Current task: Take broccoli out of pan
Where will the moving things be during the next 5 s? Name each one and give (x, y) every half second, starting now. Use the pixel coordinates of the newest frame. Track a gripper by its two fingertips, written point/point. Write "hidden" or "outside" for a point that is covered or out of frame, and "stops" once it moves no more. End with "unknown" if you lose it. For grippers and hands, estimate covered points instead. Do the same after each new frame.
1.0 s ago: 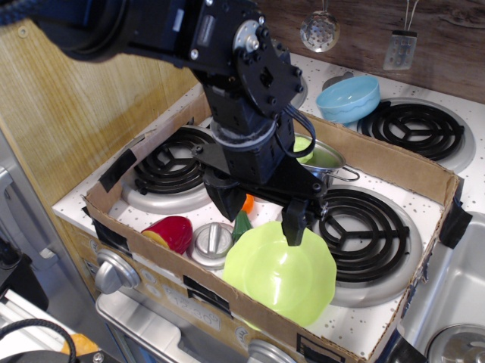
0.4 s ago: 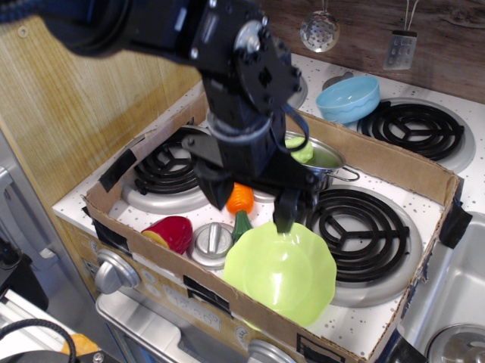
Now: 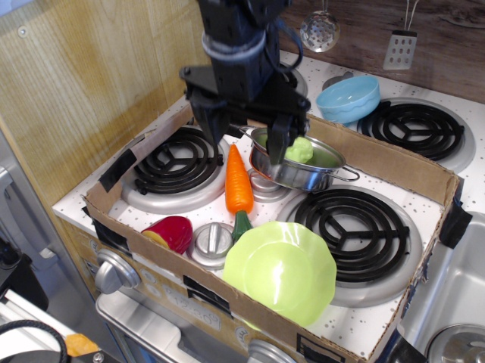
green toy broccoli: (296, 150) (296, 150) (296, 150) (296, 150) (298, 152) (302, 154) (302, 154) (283, 113) (207, 102) (180, 138) (191, 169)
black robot gripper: (214, 144)/(277, 163) (237, 119)/(288, 137) (257, 116)/(305, 134) (274, 135)/(324, 150) (274, 150)/(324, 164) (277, 159)/(325, 171) (281, 159)/(321, 169) (259, 118)/(300, 133) (187, 105)/(227, 123) (164, 142)/(199, 159) (170, 157)/(210, 174)

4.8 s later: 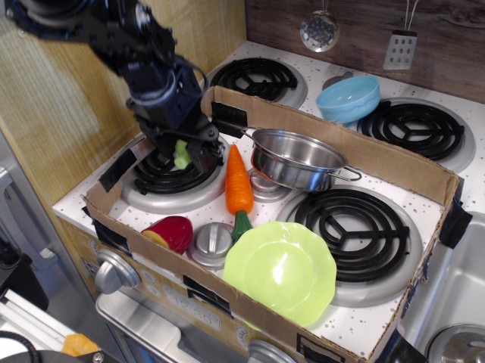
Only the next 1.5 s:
green toy broccoli: (183, 153) (199, 189) (203, 209) (203, 209)
black robot gripper: (168, 157)/(203, 172) (171, 147)/(216, 168) (171, 93)/(216, 121) (174, 80)/(219, 108)

